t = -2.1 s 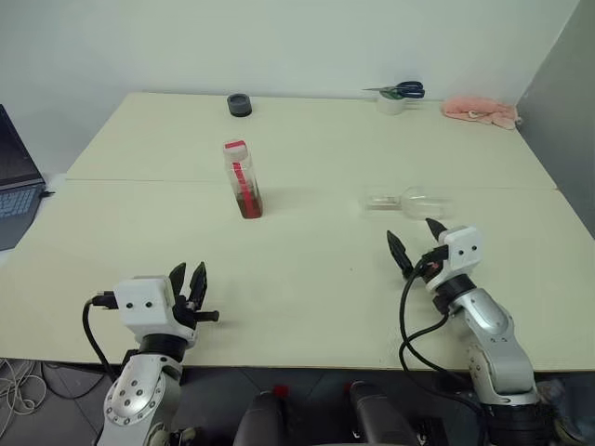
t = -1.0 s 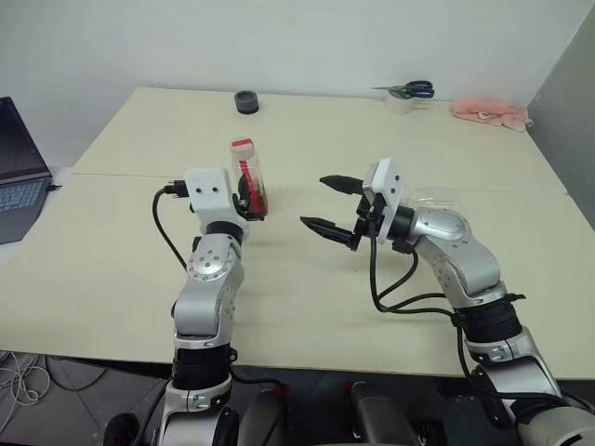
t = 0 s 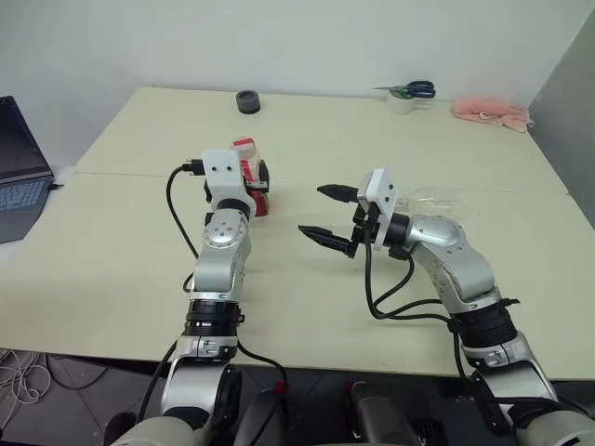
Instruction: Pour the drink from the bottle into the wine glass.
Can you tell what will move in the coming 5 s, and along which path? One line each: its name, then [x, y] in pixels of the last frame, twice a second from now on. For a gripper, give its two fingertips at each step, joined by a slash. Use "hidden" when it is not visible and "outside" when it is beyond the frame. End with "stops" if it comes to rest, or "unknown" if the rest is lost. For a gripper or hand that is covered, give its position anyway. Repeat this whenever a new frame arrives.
clear bottle with brown drink: [251, 178] [253, 178] [263, 199] [296, 213] [295, 217] [293, 222] [294, 225] [305, 219] [308, 217] [310, 223] [317, 227]
bottle cap with red stripe: [244, 145] [246, 144] [254, 164] [293, 177] [293, 182] [293, 185] [295, 188] [307, 184] [313, 181] [314, 188] [317, 195]
left gripper: [219, 161]/[262, 159] [233, 154]/[264, 153] [244, 172]/[278, 177] [281, 198]/[313, 206] [281, 197]/[313, 208] [281, 196]/[313, 209] [284, 195]/[314, 211] [294, 194]/[324, 210] [297, 193]/[326, 210] [299, 198]/[329, 215] [305, 204]/[336, 220]
right gripper: [298, 227]/[316, 189] [303, 234]/[321, 196] [284, 168]/[314, 134] [272, 189]/[297, 160] [282, 195]/[302, 164] [296, 202]/[306, 168] [305, 206]/[311, 171] [298, 196]/[319, 169] [292, 190]/[320, 171] [299, 199]/[317, 180] [305, 210]/[317, 181]

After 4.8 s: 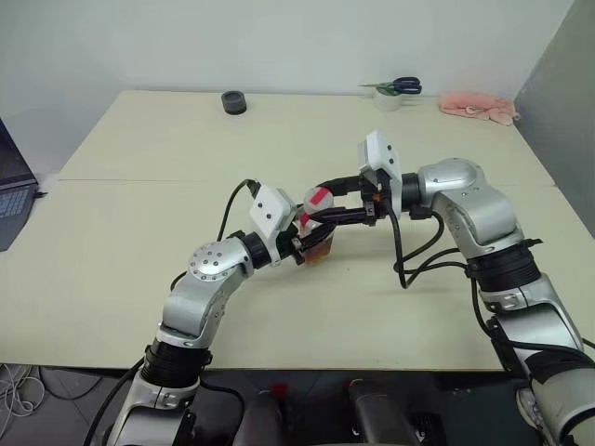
clear bottle with brown drink: [317, 230] [316, 223] [315, 217] [320, 217] [331, 223] [305, 215] [314, 217] stops
bottle cap with red stripe: [318, 198] [317, 191] [315, 184] [321, 182] [333, 188] [304, 181] [313, 182] [317, 183] stops
left gripper: [306, 206]/[337, 223] [304, 201]/[335, 217] [302, 196]/[333, 210] [308, 195]/[339, 209] [319, 198]/[353, 213] [293, 192]/[325, 204] [301, 196]/[333, 209] [304, 197]/[336, 211] stops
right gripper: [309, 216]/[315, 187] [300, 200]/[319, 172] [291, 184]/[322, 157] [298, 185]/[314, 169] [328, 203]/[329, 176] [335, 204]/[341, 164] [303, 194]/[322, 160] [291, 188]/[319, 157] [299, 191]/[325, 158] [309, 198]/[334, 164] [303, 199]/[328, 166]

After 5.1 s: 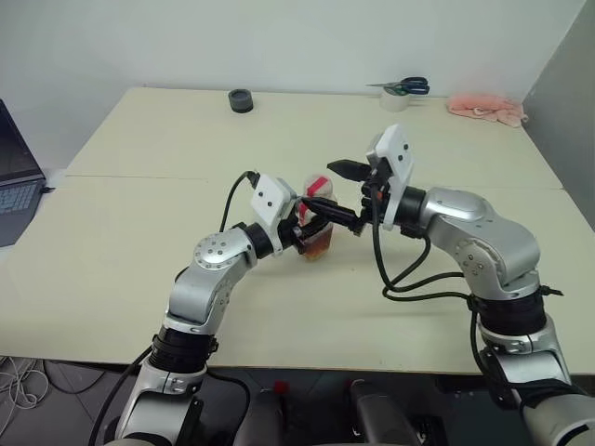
clear bottle with brown drink: [317, 218] [318, 219] [324, 208] [320, 219] [318, 213] [277, 203] [230, 194] [184, 189] [182, 190] [180, 191] [172, 194]
bottle cap with red stripe: [318, 186] [318, 186] [327, 160] [420, 193] [422, 255] [416, 256] hidden hidden hidden hidden [410, 256]
left gripper: [305, 198]/[336, 212] [305, 198]/[337, 211] [312, 183]/[346, 197] [309, 196]/[341, 209] [307, 190]/[338, 203] [264, 181]/[296, 190] [210, 174]/[244, 177] [158, 168]/[195, 167] [200, 206]/[237, 216] [256, 240]/[287, 264] [280, 234]/[309, 264]
right gripper: [300, 199]/[326, 165] [301, 190]/[317, 173] [312, 163]/[331, 147] [402, 189]/[421, 183] [409, 250]/[432, 244] [403, 245]/[435, 226] [337, 230]/[365, 204] [270, 227]/[295, 195] [315, 217]/[330, 196] [372, 204]/[375, 195] [403, 206]/[401, 191]

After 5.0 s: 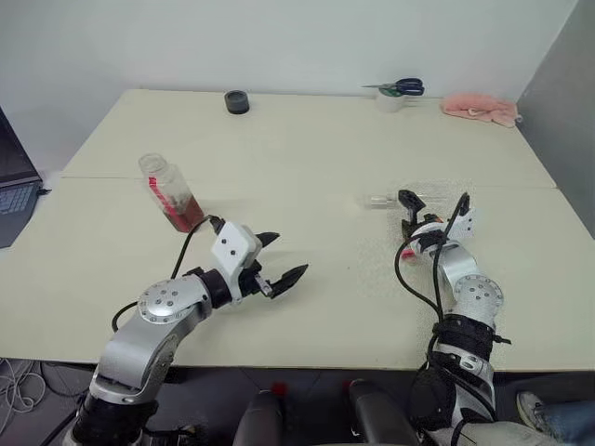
clear wine glass: [411, 202] [411, 202] [412, 194] [380, 180] [336, 186] [291, 192] [299, 201] [308, 211] [289, 241] [248, 288] [242, 286]
left gripper: [280, 234]/[309, 264] [279, 235]/[308, 265] [274, 235]/[303, 263] [253, 241]/[285, 264] [231, 248]/[266, 266] [209, 255]/[247, 269] [185, 244]/[225, 255] [154, 232]/[198, 239] [143, 230]/[188, 234] [148, 234]/[192, 240] [156, 247]/[198, 258]
right gripper: [403, 206]/[401, 191] [384, 203]/[382, 181] [380, 197]/[378, 184] [348, 196]/[349, 186] [311, 207]/[322, 199] [274, 219]/[295, 212] [285, 230]/[309, 211] [304, 240]/[325, 212] [313, 252]/[329, 220] [316, 266]/[330, 231] [340, 256]/[348, 213]

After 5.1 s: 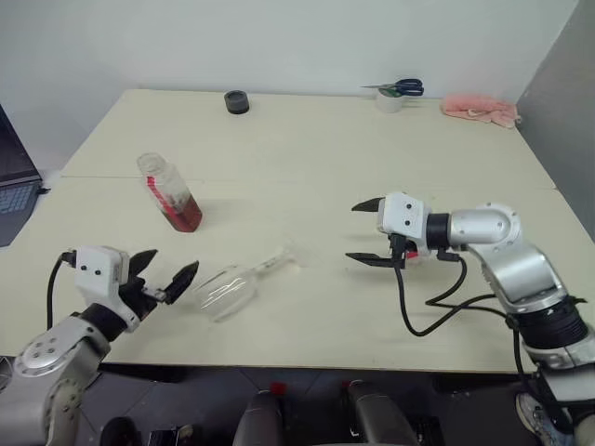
clear wine glass: [241, 285] [236, 281] [226, 273] [227, 272] [228, 272] [227, 272] [234, 273] [263, 275] [295, 277] [315, 277] [296, 245]
left gripper: [158, 250]/[199, 261] [165, 276]/[200, 295] [156, 274]/[194, 293] [155, 246]/[194, 264] [189, 216]/[224, 234] [192, 222]/[226, 241] [180, 235]/[215, 257] [207, 234]/[240, 257] [199, 245]/[232, 268] [197, 255]/[230, 278] [192, 253]/[226, 275]
right gripper: [345, 254]/[351, 209] [296, 286]/[283, 237] [282, 282]/[264, 240] [275, 265]/[256, 224] [289, 248]/[274, 206] [294, 241]/[280, 199] [295, 238]/[283, 195] [298, 243]/[284, 200] [313, 258]/[291, 220] [320, 261]/[299, 233] [302, 241]/[294, 230]

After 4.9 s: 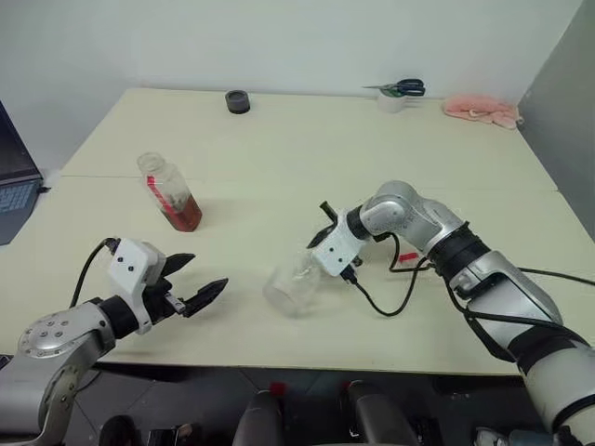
clear bottle with brown drink: [170, 193] [175, 190] [172, 201] [172, 208] [174, 211] [176, 213] [177, 216] [177, 216] [172, 208] [171, 207] [178, 214]
bottle cap with red stripe: [409, 258] hidden hidden [399, 267] [398, 269] [398, 271] [397, 271] [397, 272] [401, 264] [401, 263] [399, 270]
clear wine glass: [304, 276] [263, 121] [283, 172] [302, 199] [297, 208] [305, 213] [305, 216] [305, 217] [304, 208] [305, 207] [306, 215]
left gripper: [195, 256]/[229, 278] [180, 244]/[217, 266] [178, 240]/[216, 262] [175, 235]/[215, 257] [175, 233]/[214, 254] [172, 234]/[211, 254] [169, 236]/[207, 255] [156, 244]/[197, 258] [153, 246]/[194, 258] [154, 248]/[195, 260] [163, 261]/[203, 270]
right gripper: [319, 259]/[307, 247] [237, 170]/[242, 164] [268, 205]/[275, 200] [295, 219]/[302, 216] [287, 231]/[299, 224] [277, 243]/[305, 227] [274, 256]/[299, 235] [288, 252]/[313, 233] [287, 248]/[311, 230] [288, 250]/[312, 231] [309, 259]/[335, 243]

